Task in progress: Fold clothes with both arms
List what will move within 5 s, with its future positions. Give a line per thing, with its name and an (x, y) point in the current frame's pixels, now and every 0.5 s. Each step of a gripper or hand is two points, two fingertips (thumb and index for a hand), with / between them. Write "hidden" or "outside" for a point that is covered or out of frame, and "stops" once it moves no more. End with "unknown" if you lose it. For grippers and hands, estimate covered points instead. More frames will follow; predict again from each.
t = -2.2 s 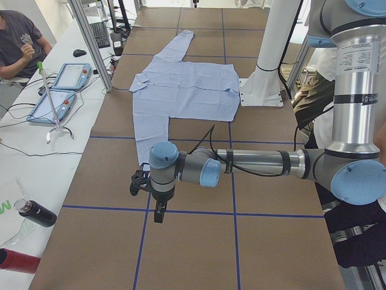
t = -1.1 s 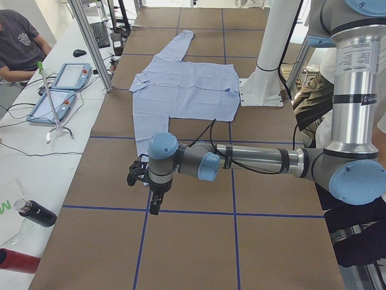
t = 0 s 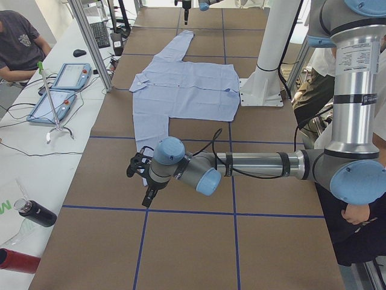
human hand on the right: (342, 213)/(349, 221) outside outside outside outside outside outside outside outside (311, 70)/(314, 75) outside
robot's right gripper: (186, 25)/(187, 21) (187, 30)/(188, 26) (190, 33)/(190, 28) (191, 34)/(191, 30) (191, 34)/(191, 32) (190, 33)/(190, 33) (187, 29)/(187, 29) (178, 36)/(178, 36) (170, 54)/(170, 54) (169, 73)/(169, 73) (171, 86)/(169, 84)

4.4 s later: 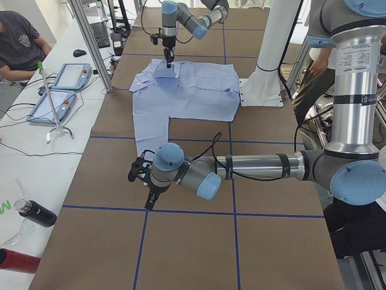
robot's left gripper: (150, 204)/(159, 184) (150, 204)/(159, 185) (149, 203)/(158, 184) (150, 197)/(155, 177) (158, 180)/(158, 163) (163, 178)/(161, 164) (160, 183)/(159, 171) (159, 177)/(159, 176) (159, 166)/(159, 166) (149, 123)/(149, 123) (148, 88)/(148, 88)
robot's right gripper: (169, 69)/(169, 69) (171, 83)/(170, 82) (173, 89)/(168, 85) (174, 83)/(170, 78) (169, 62)/(167, 57) (167, 55)/(167, 50) (167, 56)/(167, 51) (168, 56)/(167, 51) (169, 56)/(168, 50) (174, 49)/(174, 44) (178, 40)/(179, 34)

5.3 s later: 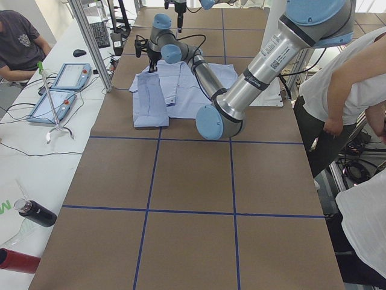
human hand on the right: (324, 129)/(327, 133) (329, 135)/(332, 139) (333, 141)/(337, 145) (335, 145)/(339, 149) (334, 147)/(338, 151) (334, 149)/(338, 153) (333, 151)/(337, 155) (333, 157)/(337, 162) (333, 164)/(337, 169) (333, 169)/(337, 174) outside
robot's left gripper: (151, 73)/(151, 73) (154, 58)/(154, 58) (160, 51)/(160, 51) (165, 55)/(165, 55) (180, 64)/(180, 64) (189, 60)/(189, 58) (191, 61)/(190, 49) (190, 70)/(188, 57) (190, 79)/(188, 65) (192, 81)/(190, 67) (194, 81)/(192, 66)
robot's right gripper: (180, 33)/(181, 27) (181, 29)/(181, 22) (181, 28)/(181, 22) (181, 28)/(181, 22) (181, 29)/(181, 23) (181, 30)/(182, 24) (181, 30)/(182, 24) (188, 32)/(188, 27) (199, 47)/(200, 42) (210, 56)/(211, 51) (222, 64)/(223, 58)

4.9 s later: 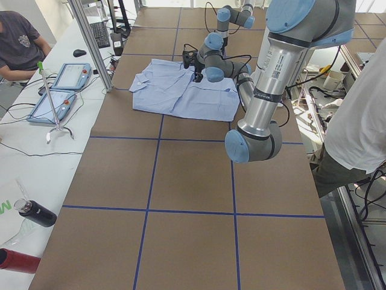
robot's right gripper: (221, 64)/(222, 57) (228, 64)/(228, 58) (232, 66)/(233, 60) (232, 67)/(233, 62) (232, 67)/(233, 62) (232, 67)/(232, 63) (231, 67)/(232, 64) (232, 67)/(232, 64) (232, 67)/(232, 64) stops

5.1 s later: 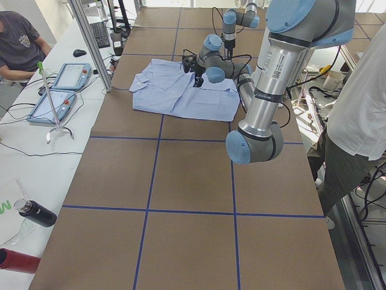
robot's left gripper: (195, 89)/(192, 76) (210, 109)/(206, 97) (224, 118)/(220, 106) (231, 120)/(226, 111) (231, 122)/(227, 115) (230, 123)/(226, 117) (229, 123)/(226, 118) (229, 123)/(227, 118) (228, 120)/(228, 120) stops
robot's right gripper: (230, 64)/(230, 64) (229, 64)/(229, 63) (228, 63)/(228, 63) (227, 62)/(227, 62) (226, 61)/(226, 61) (225, 60)/(225, 60) stops

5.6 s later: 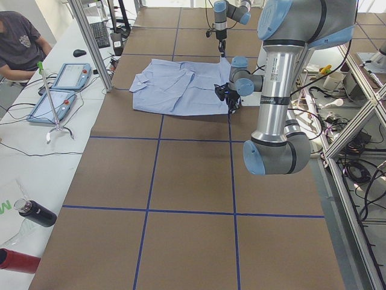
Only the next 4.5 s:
light blue shirt: (184, 88) (187, 88) (190, 88) (193, 88) (198, 89) (200, 90) (195, 91) (190, 93) (187, 94) (185, 94)
robot's left gripper: (230, 113)/(230, 113) (235, 103)/(235, 103) (243, 94)/(243, 94) (248, 92)/(248, 92) (258, 92)/(258, 92) (256, 92)/(256, 92) (236, 92)/(236, 92) (220, 95)/(220, 95) (207, 97)/(207, 97) (190, 101)/(190, 101)
robot's right gripper: (223, 57)/(223, 57) (221, 50)/(221, 50) (223, 46)/(223, 46) (227, 45)/(228, 45) (235, 45)/(235, 45) (233, 44)/(233, 44) (221, 44)/(221, 44) (208, 44)/(208, 44) (192, 46)/(192, 46) (179, 45)/(179, 45)

